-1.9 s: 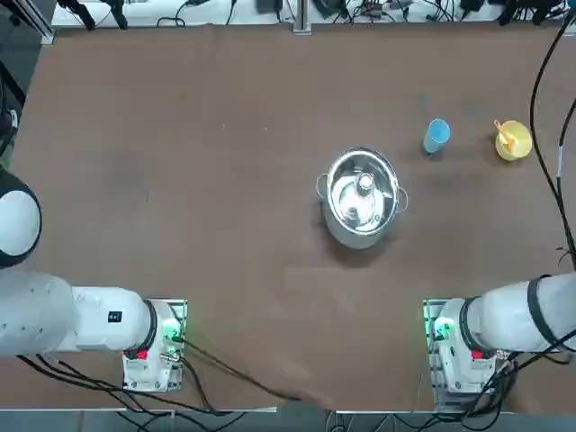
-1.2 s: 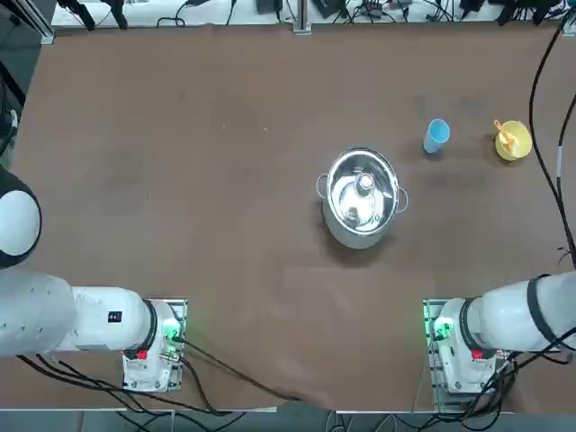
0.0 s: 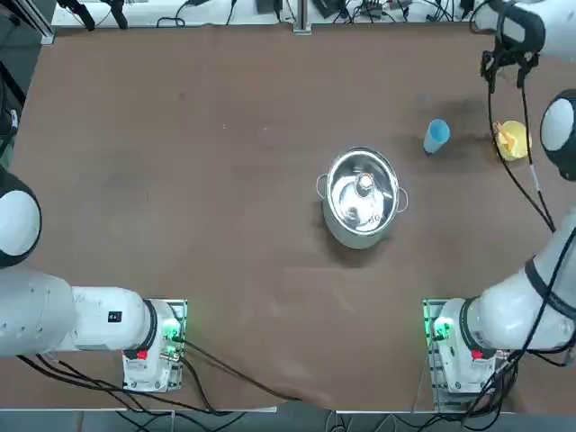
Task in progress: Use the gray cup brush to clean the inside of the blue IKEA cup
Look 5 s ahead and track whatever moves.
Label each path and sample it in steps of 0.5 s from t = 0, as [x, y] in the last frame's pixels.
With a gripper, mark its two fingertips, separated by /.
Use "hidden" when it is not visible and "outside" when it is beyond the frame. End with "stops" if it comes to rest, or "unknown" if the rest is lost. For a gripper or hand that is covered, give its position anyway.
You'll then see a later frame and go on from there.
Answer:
right gripper: [491, 91]/[520, 86] [488, 104]/[513, 99] [485, 117]/[507, 112] [485, 124]/[507, 118] [488, 124]/[508, 118] [490, 126]/[509, 120] [491, 127]/[510, 121] [491, 128]/[511, 121] [492, 129]/[511, 121] [496, 127]/[504, 124] [498, 121]/[503, 119]

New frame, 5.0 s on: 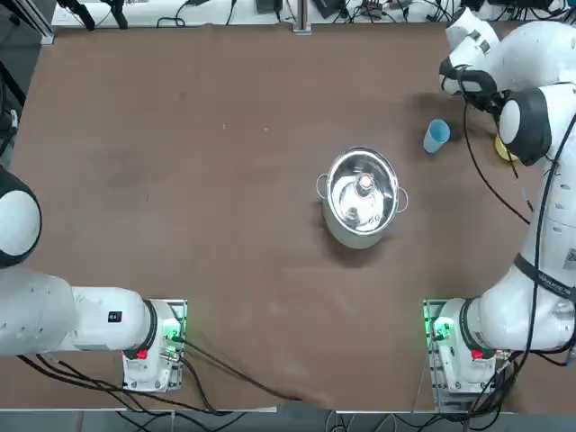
orange-handled cup brush: [506, 131] [510, 108] [515, 85] [519, 61] [489, 66] [465, 75] [455, 94] [448, 108] [444, 117] [443, 126] [449, 121]
right gripper: [498, 121]/[503, 119] [503, 94]/[508, 92] [507, 68]/[514, 66] [512, 41]/[519, 40] [489, 44]/[496, 44] [469, 52]/[476, 52] [458, 74]/[465, 75] [451, 92]/[459, 92] [446, 101]/[453, 102] [445, 112]/[452, 112] [450, 107]/[458, 108]

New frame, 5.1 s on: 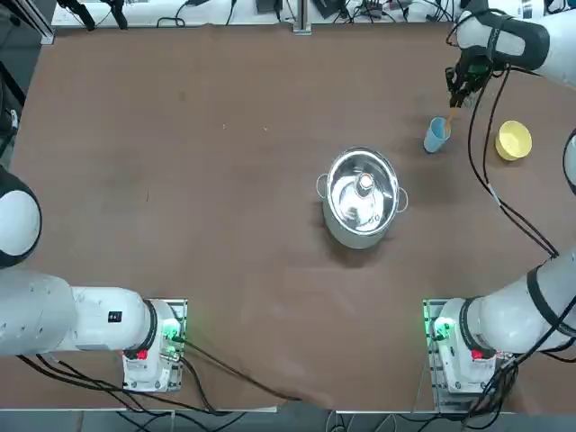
orange-handled cup brush: [450, 120] [443, 120] [438, 124] [445, 126] [452, 128] [448, 126] [439, 128] [436, 131] [443, 132] [446, 126] [439, 123]
right gripper: [452, 106]/[459, 107] [444, 106]/[451, 106] [439, 109]/[446, 110] [446, 111]/[453, 112] [454, 113]/[461, 114] [449, 111]/[456, 112] [440, 113]/[447, 114] [437, 117]/[445, 118] [445, 118]/[452, 119] [446, 111]/[454, 112] [439, 107]/[445, 109]

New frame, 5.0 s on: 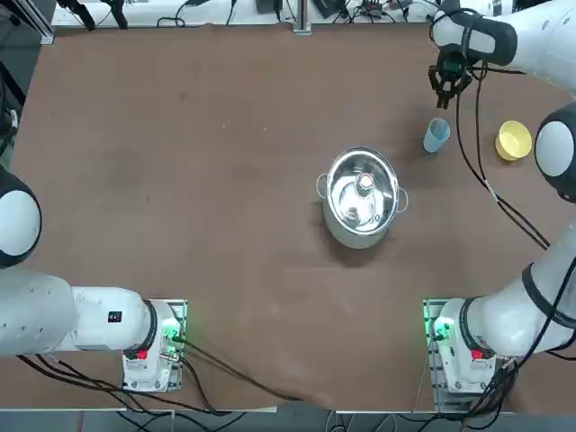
orange-handled cup brush: [439, 123] [438, 127] [436, 131] [442, 128] [445, 123] [443, 113] [461, 104] [492, 105] [512, 117] [516, 127] [516, 132]
right gripper: [439, 107]/[445, 109] [438, 111]/[445, 112] [436, 115]/[444, 116] [442, 113]/[448, 114] [445, 107]/[451, 108] [443, 94]/[450, 96] [462, 84]/[469, 86] [491, 85]/[499, 86] [510, 99]/[517, 99] [514, 111]/[522, 110] [512, 116]/[519, 116]

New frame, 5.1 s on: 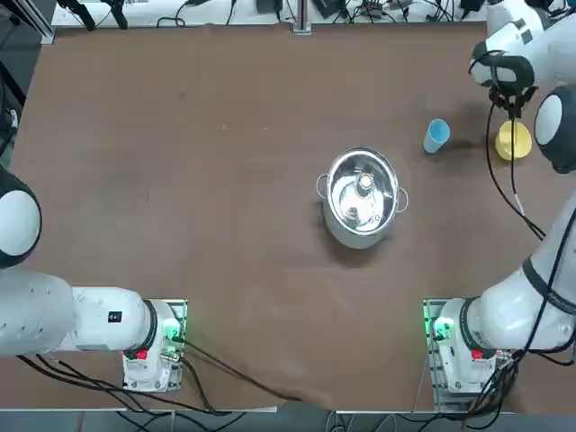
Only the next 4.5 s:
right gripper: [511, 118]/[518, 117] [512, 119]/[520, 118] [510, 120]/[522, 117] [504, 113]/[526, 107] [499, 92]/[529, 85] [497, 65]/[529, 60] [497, 37]/[530, 35] [502, 18]/[536, 16] stops

